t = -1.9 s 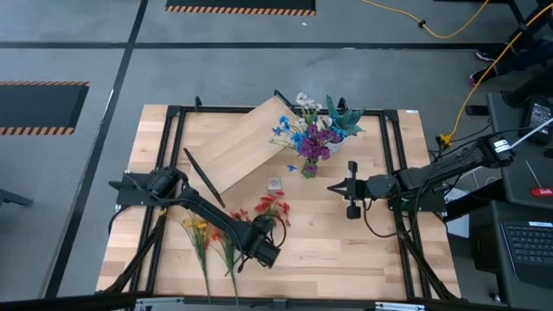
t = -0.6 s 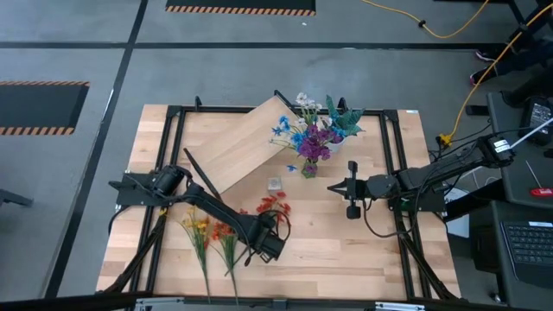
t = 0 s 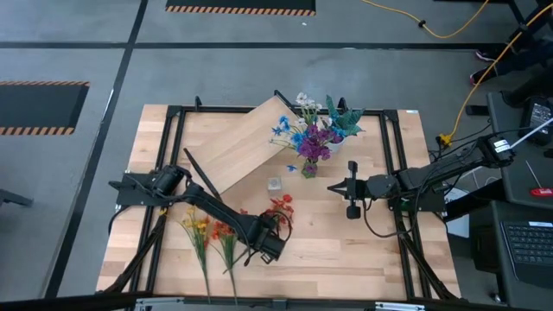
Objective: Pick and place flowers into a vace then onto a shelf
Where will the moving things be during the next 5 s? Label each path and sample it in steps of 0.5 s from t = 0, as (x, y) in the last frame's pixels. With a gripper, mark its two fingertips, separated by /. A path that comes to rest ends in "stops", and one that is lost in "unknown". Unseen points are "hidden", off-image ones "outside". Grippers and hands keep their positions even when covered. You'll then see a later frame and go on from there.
red flower bunch: (270, 222) (293, 231) (308, 232) (318, 233) (327, 235) (288, 200) (271, 176) (275, 163) stops
robot's left gripper: (257, 239)/(258, 239) (278, 240)/(278, 241) (292, 239)/(292, 239) (301, 237)/(301, 237) (309, 239)/(309, 239) (291, 212)/(291, 212) (282, 184)/(282, 184) (282, 168)/(282, 168) stops

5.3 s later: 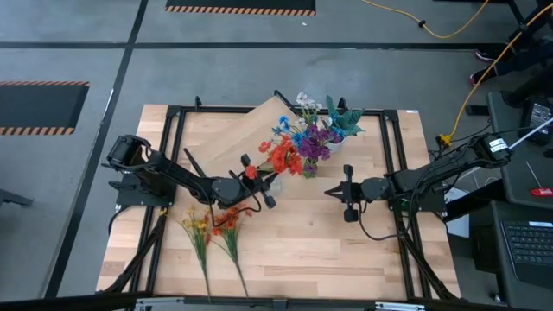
red flower bunch: (278, 162) (270, 167) (265, 168) (258, 178) (254, 187) (253, 191) stops
robot's left gripper: (281, 168)/(282, 169) (277, 168)/(279, 172) (273, 167)/(277, 172) (268, 170)/(274, 179) (263, 179)/(269, 188) (259, 189)/(264, 198) (253, 204)/(257, 214) (253, 218)/(257, 228) (243, 225)/(249, 237) (253, 239)/(260, 251) (266, 245)/(270, 257)

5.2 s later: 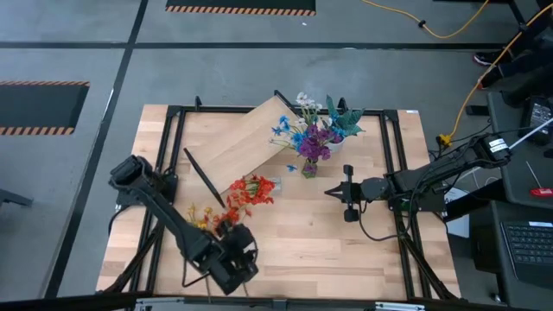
orange flower bunch: (230, 240) (230, 240) (230, 240) (230, 240) (230, 240) (230, 240) (229, 240) (228, 241) (234, 240) (245, 240) (255, 243)
robot's left gripper: (252, 240)/(257, 249) (228, 249)/(237, 254) (223, 254)/(233, 255) (225, 255)/(235, 255) (224, 258)/(233, 258) (227, 255)/(236, 256) (228, 255)/(237, 256) (228, 255)/(237, 256) (231, 253)/(237, 255) (235, 258)/(236, 259) (241, 257)/(241, 258)

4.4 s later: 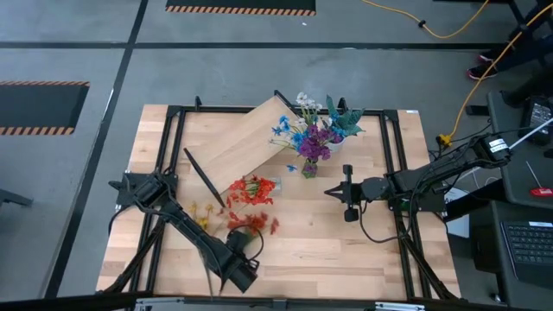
red flower bunch: (252, 192) (252, 192) (252, 192) (252, 192) (252, 192) (252, 192) (252, 191) (252, 188) (251, 184) (251, 178) (252, 171)
orange flower bunch: (245, 239) (250, 242) (275, 246) (276, 239) (279, 238) (282, 245) (285, 242) (285, 217) (287, 197) (289, 185) (288, 176)
robot's left gripper: (235, 258)/(235, 258) (238, 257)/(238, 257) (258, 260)/(259, 260) (261, 247)/(262, 248) (261, 245)/(261, 246) (276, 259)/(276, 259) (267, 238)/(267, 238) (267, 212)/(267, 213) (273, 196)/(273, 197) (278, 185)/(279, 186) (281, 176)/(281, 176)

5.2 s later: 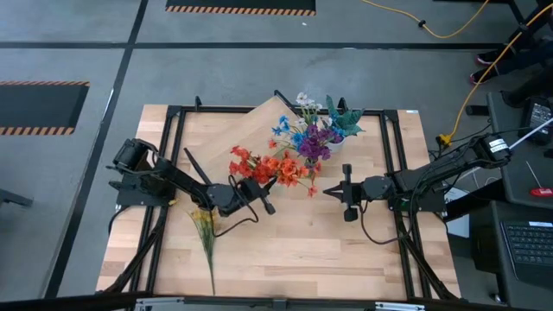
robot's left gripper: (282, 173)/(282, 174) (282, 172)/(282, 173) (282, 171)/(283, 172) (283, 170)/(284, 171) (283, 171)/(284, 172) (282, 172)/(282, 172) (281, 173)/(281, 173) (281, 174)/(282, 174) (279, 177)/(282, 181) (275, 177)/(279, 184) (271, 182)/(275, 190)

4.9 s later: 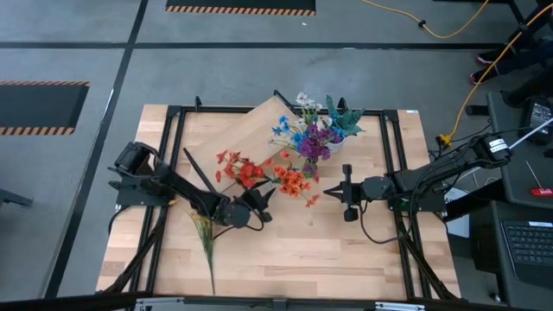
robot's left gripper: (271, 180)/(275, 188) (275, 193)/(279, 200) (281, 219)/(282, 222) (254, 234)/(254, 234) (219, 257)/(219, 257) (211, 263)/(212, 263) (207, 260)/(213, 263) (196, 249)/(206, 252) (203, 248)/(212, 251) (204, 246)/(213, 248) (205, 242)/(214, 245)

